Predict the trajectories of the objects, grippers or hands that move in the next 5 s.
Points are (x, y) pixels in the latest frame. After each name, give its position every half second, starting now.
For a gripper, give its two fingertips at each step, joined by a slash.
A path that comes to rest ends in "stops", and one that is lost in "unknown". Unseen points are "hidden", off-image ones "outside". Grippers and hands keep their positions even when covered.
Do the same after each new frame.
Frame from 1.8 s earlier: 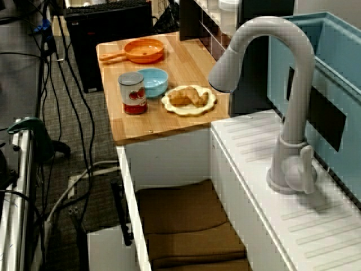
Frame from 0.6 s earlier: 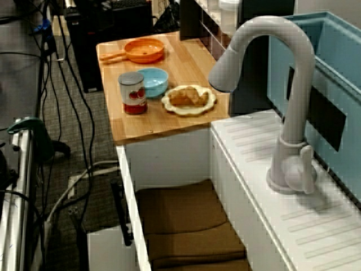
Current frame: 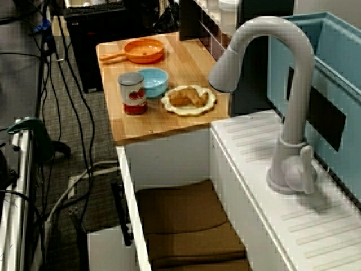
black robot gripper: (149, 33)/(149, 30) (145, 42)/(145, 40) (118, 54)/(118, 52) (86, 88)/(86, 86) (68, 115)/(69, 112) (65, 120)/(65, 117) (66, 117)/(67, 114) (72, 123)/(72, 121) (82, 133)/(82, 131) (99, 123)/(97, 121) (109, 116)/(107, 114)

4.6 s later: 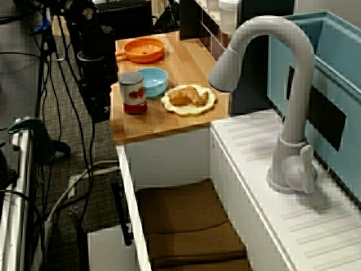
red and white tin can: (133, 93) (136, 92) (140, 91) (143, 90) (148, 87) (153, 84) (156, 82) (156, 82) (156, 82) (155, 85) (153, 93)
light blue bowl: (150, 82) (151, 82) (152, 81) (153, 80) (155, 78) (157, 75) stops
black robot gripper: (102, 121)/(100, 119) (111, 115)/(109, 113) (120, 109)/(118, 107) (127, 102)/(125, 101) (124, 92)/(121, 91) (120, 82)/(118, 81) (120, 69)/(117, 68) (139, 69)/(137, 67) (151, 66)/(149, 64) (153, 69)/(151, 68) (150, 77)/(148, 75)

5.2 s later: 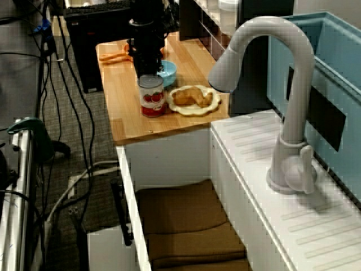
red and white tin can: (152, 96) (153, 99) (153, 102) (156, 105) stops
black robot gripper: (149, 80)/(147, 78) (142, 88)/(140, 86) (135, 95)/(133, 94) (135, 100)/(133, 98) (129, 85)/(123, 82) (106, 96)/(98, 88) (105, 122)/(100, 116) (114, 145)/(113, 142) (139, 153)/(138, 150) (166, 159)/(166, 156) (173, 139)/(172, 136)

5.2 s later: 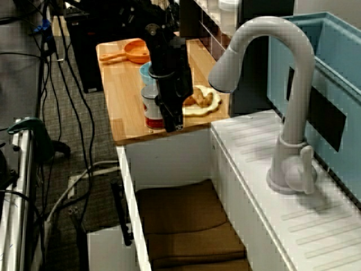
red and white tin can: (156, 106) (152, 102) (146, 94) (139, 85) (131, 75) (124, 65) (119, 59) stops
black robot gripper: (175, 130)/(173, 128) (164, 121)/(162, 119) (156, 107)/(154, 105) (148, 95)/(146, 93) (140, 85)/(137, 84) (131, 75)/(129, 74) (127, 68)/(125, 66) (131, 64)/(129, 62) (142, 69)/(141, 67) (152, 74)/(154, 68) (151, 72)/(158, 59)

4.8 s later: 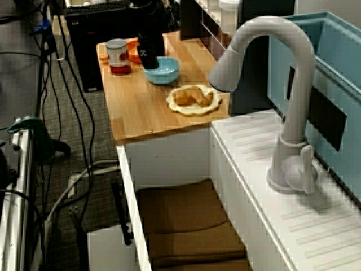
light blue bowl: (161, 71) (161, 71) (159, 72) (153, 74) (148, 77) (137, 87) (130, 98) (131, 102) (132, 102) stops
black robot gripper: (151, 68)/(158, 55) (151, 79)/(157, 64) (150, 86)/(154, 73) (147, 88)/(150, 80) (144, 89)/(145, 86) (133, 101)/(133, 98) (125, 113)/(126, 111) (123, 113)/(124, 110) (121, 103)/(122, 100) (119, 94)/(120, 91) (118, 87)/(118, 84)

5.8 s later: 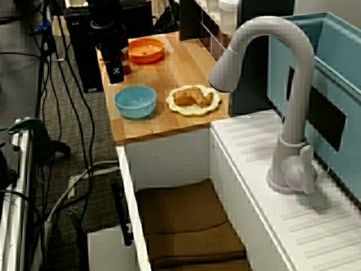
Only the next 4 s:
light blue bowl: (135, 102) (137, 107) (140, 112) (142, 117) (144, 121) stops
black robot gripper: (117, 82)/(117, 80) (126, 89)/(126, 87) (136, 97)/(135, 95) (143, 103)/(143, 101) (142, 105)/(142, 103) (138, 86)/(138, 84) (130, 77)/(130, 75) (126, 89)/(126, 87) (134, 104)/(134, 102)

